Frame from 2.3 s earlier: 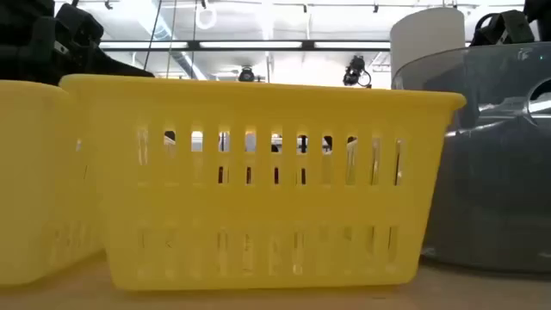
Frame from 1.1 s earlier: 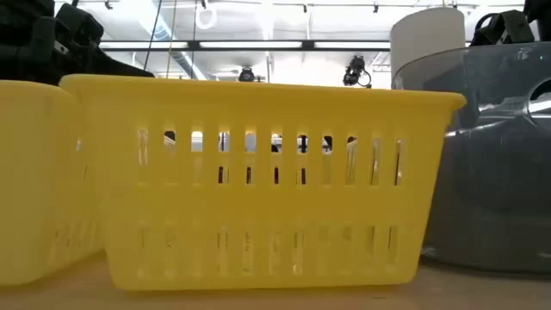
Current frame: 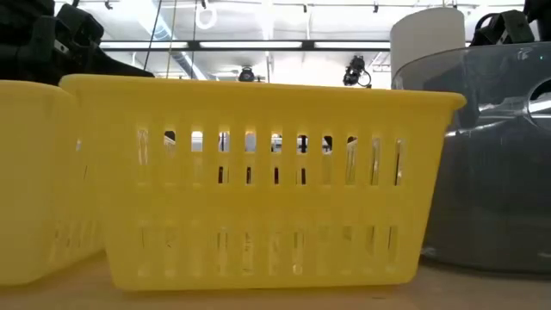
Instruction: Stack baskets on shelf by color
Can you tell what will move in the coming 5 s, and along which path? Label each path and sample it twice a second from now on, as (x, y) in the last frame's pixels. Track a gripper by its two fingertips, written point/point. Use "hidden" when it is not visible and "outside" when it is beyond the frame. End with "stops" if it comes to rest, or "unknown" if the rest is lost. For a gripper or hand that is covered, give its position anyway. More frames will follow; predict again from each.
left gripper: (148, 77)/(157, 77) (104, 82)/(128, 79) (68, 90)/(102, 84) (38, 110)/(81, 105) (30, 130)/(75, 125) (38, 145)/(78, 141) (57, 158)/(81, 156) (68, 154)/(82, 153) (73, 138)/(82, 138) (90, 120)/(99, 120) (108, 102)/(116, 102)

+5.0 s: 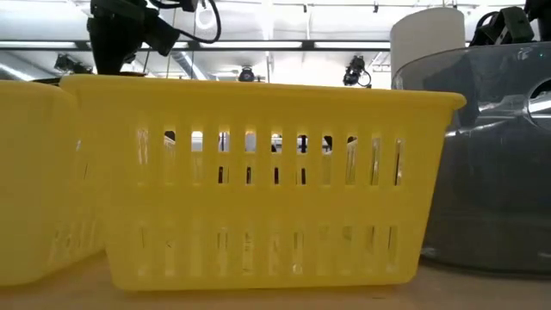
left gripper: (108, 102)/(116, 102) (108, 112)/(116, 112) (109, 126)/(118, 126) (114, 147)/(130, 147) (116, 150)/(150, 150) (155, 144)/(189, 144) (194, 139)/(229, 139) (211, 143)/(245, 142) (222, 149)/(254, 147) (230, 160)/(260, 158) (236, 164)/(253, 163)

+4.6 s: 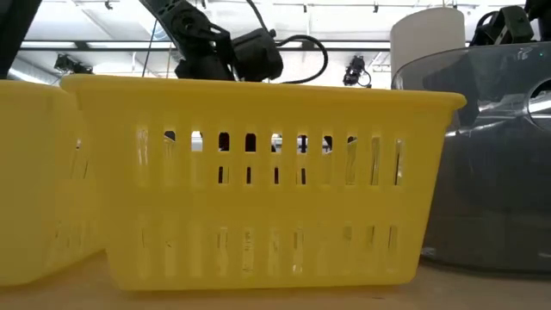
black slotted basket: (258, 168) (258, 168) (260, 150) (208, 114) (149, 105) (91, 96) (56, 90) hidden hidden hidden hidden
left gripper: (231, 164)/(260, 162) (237, 164)/(251, 163) (239, 146)/(248, 146) (193, 110)/(202, 110) (137, 103)/(146, 103) (81, 95)/(91, 95) (45, 112)/(56, 112) (42, 148)/(52, 148) (39, 171)/(49, 171) (34, 159)/(65, 159) (38, 159)/(72, 159)

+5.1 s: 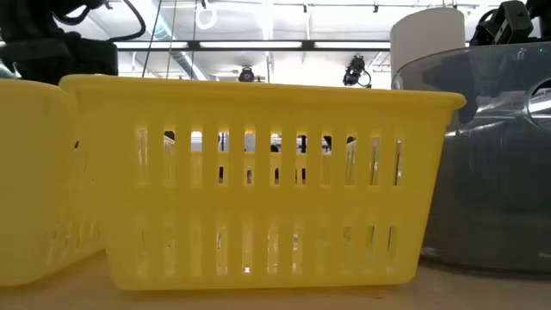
black slotted basket: hidden hidden hidden hidden hidden hidden hidden (168, 138) (190, 142) (226, 148) (263, 155)
left gripper: (39, 159)/(73, 159) (43, 165)/(73, 165) (43, 155)/(69, 155) (34, 137)/(60, 137) (38, 145)/(59, 145) (46, 163)/(59, 163) (53, 152)/(63, 152) (111, 137)/(121, 137) (170, 137)/(178, 137) (205, 144)/(214, 144) (241, 151)/(250, 151)

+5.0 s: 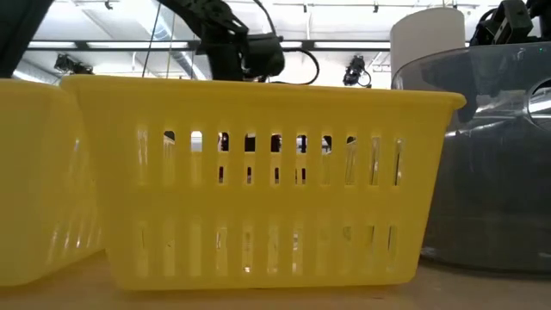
black slotted basket: (263, 155) (276, 157) (281, 158) stops
left gripper: (241, 151)/(250, 151) (253, 153)/(262, 153) (258, 145)/(276, 144) (250, 128)/(280, 126) (207, 103)/(239, 102) (129, 116)/(172, 112) (0, 138)/(39, 133) (0, 133)/(30, 129) (0, 129)/(22, 125) outside outside

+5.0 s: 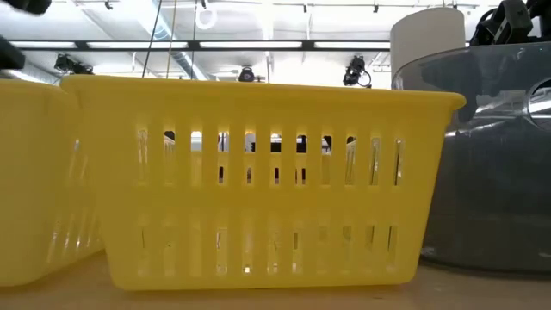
yellow slotted basket: (263, 183) (263, 183) (263, 183) (263, 183) (263, 183) (263, 183) (263, 183) (263, 183) (249, 175) (181, 136) (114, 97)
yellow slotted basket: (39, 181) (43, 162) (48, 144) (52, 125) (42, 172) (44, 176) (49, 178) (50, 178) (51, 179) (54, 180) (58, 182)
yellow slotted basket: hidden hidden hidden (79, 62) (72, 63) (51, 98) (48, 138) (47, 148) (48, 149) (53, 153) (58, 157)
left gripper: outside outside outside (138, 96)/(148, 96) (139, 78)/(152, 78) (124, 101)/(149, 101) (165, 113)/(205, 113) (208, 155)/(246, 154) (220, 180)/(239, 179) (180, 134)/(196, 135) (140, 88)/(153, 91)

